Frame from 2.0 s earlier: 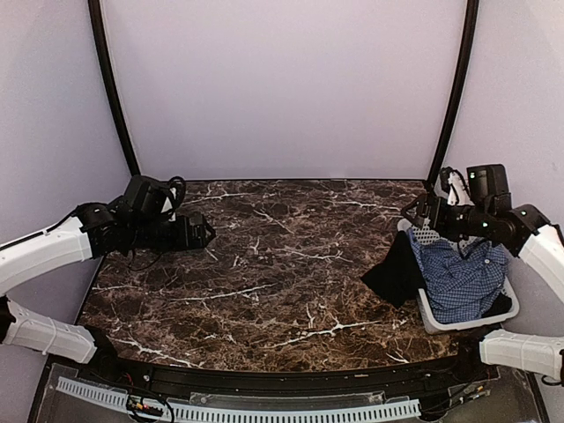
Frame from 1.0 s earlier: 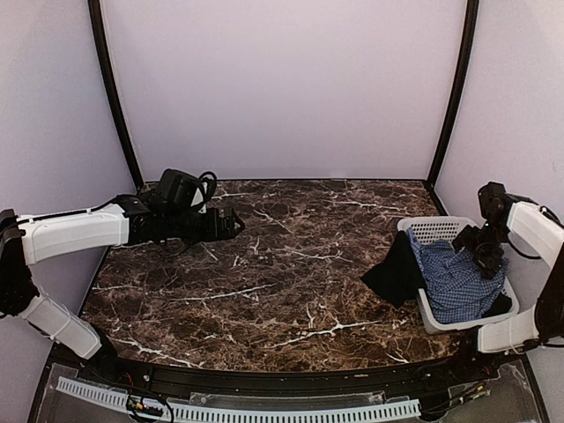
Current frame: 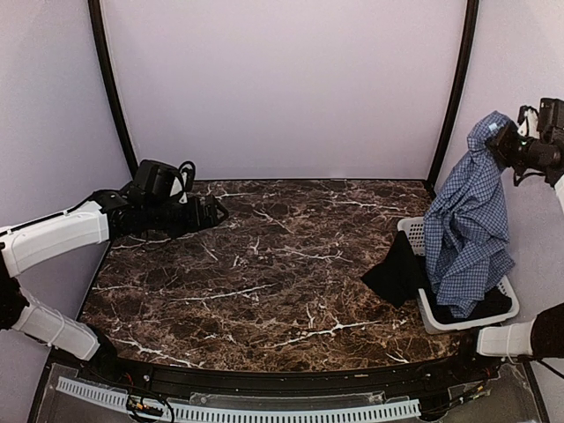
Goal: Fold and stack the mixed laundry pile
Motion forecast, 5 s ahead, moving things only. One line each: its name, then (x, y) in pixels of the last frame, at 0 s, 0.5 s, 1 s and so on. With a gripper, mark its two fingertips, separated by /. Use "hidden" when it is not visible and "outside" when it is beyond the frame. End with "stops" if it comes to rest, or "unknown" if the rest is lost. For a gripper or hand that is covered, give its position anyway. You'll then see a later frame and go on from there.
blue checked shirt: (469, 222) (370, 127) (265, 196) (231, 255) (229, 260) (230, 260) (240, 255) (246, 239) (244, 232) (245, 230) (248, 243)
robot's left gripper: (198, 224)/(227, 214) (170, 202)/(199, 187) (138, 186)/(167, 167) (159, 235)/(186, 219) (161, 286)/(191, 268) (169, 305)/(201, 294) (193, 294)/(193, 294) (194, 198)/(195, 198) (196, 152)/(196, 152) (189, 151)/(189, 150) (190, 153)/(191, 153)
robot's right gripper: (484, 141)/(485, 142) (365, 32)/(365, 33) (313, 72)/(319, 84) (329, 188)/(348, 195) (264, 222)/(285, 217) (279, 242)/(302, 232) (316, 249)/(340, 243) (339, 219)/(361, 221) (301, 176)/(323, 174) (328, 220)/(328, 220) (339, 208)/(358, 203)

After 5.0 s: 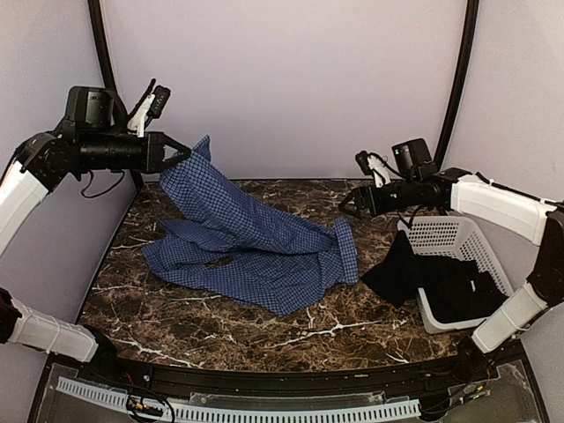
blue checked shirt: (248, 243) (251, 247) (249, 254) (255, 257) (269, 256) (278, 259) (277, 260) (277, 261) (274, 262) (273, 254) (266, 222)
robot's left gripper: (190, 153)/(191, 153) (183, 174)/(183, 174) (174, 180)/(174, 181) (174, 181)/(174, 181) (201, 168)/(201, 168) (201, 184)/(213, 195) (161, 214)/(172, 202) (181, 219)/(186, 209) (191, 223)/(197, 213) (198, 217)/(199, 217) (173, 141)/(173, 140)
robot's right gripper: (339, 208)/(358, 203) (288, 217)/(290, 195) (264, 231)/(261, 207) (257, 231)/(257, 229) (305, 154)/(305, 154) (340, 173)/(340, 173) (344, 187)/(344, 187) (341, 191)/(341, 191) (340, 193)/(340, 192) (339, 193)/(339, 193) (355, 122)/(356, 122)

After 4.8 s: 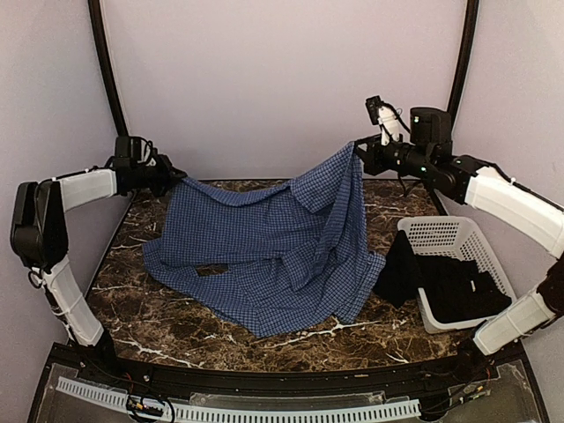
blue checked shirt: (273, 247) (271, 194) (286, 161) (279, 201) (258, 254) (253, 265) (253, 266) (253, 266) (244, 267) (238, 268) (235, 268)
robot's left gripper: (185, 175)/(185, 175) (145, 91)/(145, 91) (87, 46)/(87, 46) (89, 60)/(89, 59) (161, 161)/(161, 161) (181, 192)/(188, 182) (161, 179)/(175, 162) (183, 218)/(197, 206) (163, 248)/(172, 237) (153, 252)/(161, 239) (151, 239)/(161, 225)
robot's right gripper: (350, 146)/(350, 146) (370, 75)/(371, 75) (442, 20)/(442, 20) (447, 16)/(447, 16) (349, 142)/(349, 142) (322, 156)/(340, 156) (341, 142)/(363, 144) (329, 210)/(348, 209) (323, 228)/(341, 229) (336, 224)/(354, 228) (340, 244)/(352, 247)

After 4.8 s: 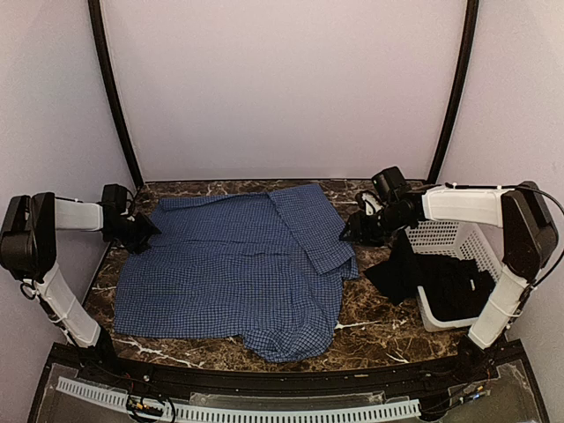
robot's left gripper: (150, 245)/(160, 232) (153, 220)/(163, 207) (165, 205)/(173, 193) (167, 211)/(172, 203) (167, 211)/(171, 206) (168, 211)/(169, 209) (162, 213)/(166, 207) (160, 210)/(164, 205) (164, 207)/(165, 207) (155, 189)/(155, 189) (144, 195)/(144, 194)
robot's right gripper: (340, 238)/(354, 242) (342, 250)/(347, 252) (340, 241)/(340, 241) (336, 224)/(337, 224) (334, 218)/(335, 218) (334, 207)/(334, 207) (335, 205)/(335, 205) (336, 203)/(336, 203) (333, 194)/(334, 194) (338, 174)/(338, 174) (346, 186)/(346, 186)

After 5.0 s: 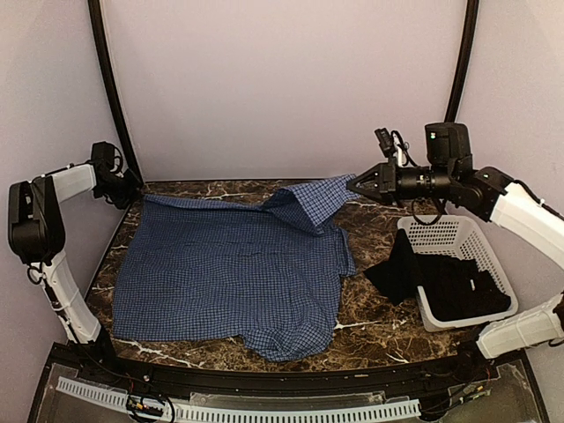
blue checked shirt: (233, 270) (231, 275) (230, 278) stops
robot's left gripper: (143, 195)/(143, 195) (139, 211)/(140, 211) (139, 224)/(139, 224) (140, 234)/(140, 234) (140, 229)/(140, 229) (140, 231)/(140, 231) (139, 232)/(140, 232) (135, 238)/(142, 232) (143, 197)/(162, 184) (158, 201)/(177, 194) (162, 217)/(182, 210)
robot's right gripper: (346, 187)/(347, 187) (347, 217)/(348, 217) (329, 262)/(329, 262) (300, 290)/(300, 290) (274, 282)/(274, 282) (262, 277)/(262, 278) (264, 273)/(264, 273) (275, 267)/(275, 267) (264, 239)/(264, 239) (233, 231)/(233, 231) (258, 216)/(259, 216)

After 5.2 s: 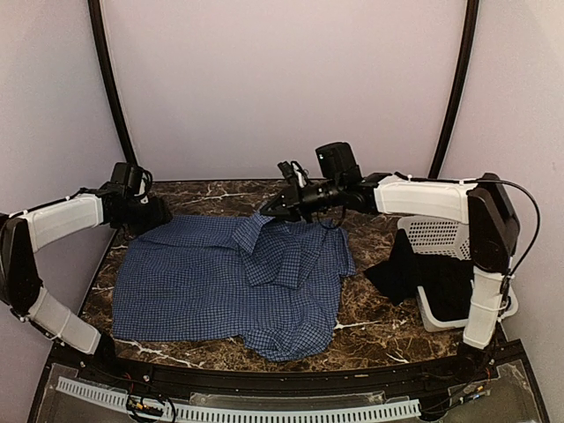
robot's left gripper: (152, 225)/(170, 216) (129, 245)/(138, 236) (136, 237)/(143, 230) (141, 239)/(142, 238) (137, 234)/(137, 234) (137, 243)/(137, 243) (159, 191)/(177, 183) (229, 221)/(250, 237) (227, 230)/(246, 241) (222, 217)/(222, 217) (227, 208)/(227, 208)
robot's right gripper: (261, 214)/(262, 214) (268, 215)/(268, 215) (272, 214)/(272, 214) (273, 215)/(273, 215) (277, 195)/(277, 195) (286, 186)/(286, 187) (270, 209)/(271, 209) (252, 224)/(253, 224) (244, 216)/(244, 217) (279, 181)/(287, 193) (305, 226)/(316, 226)

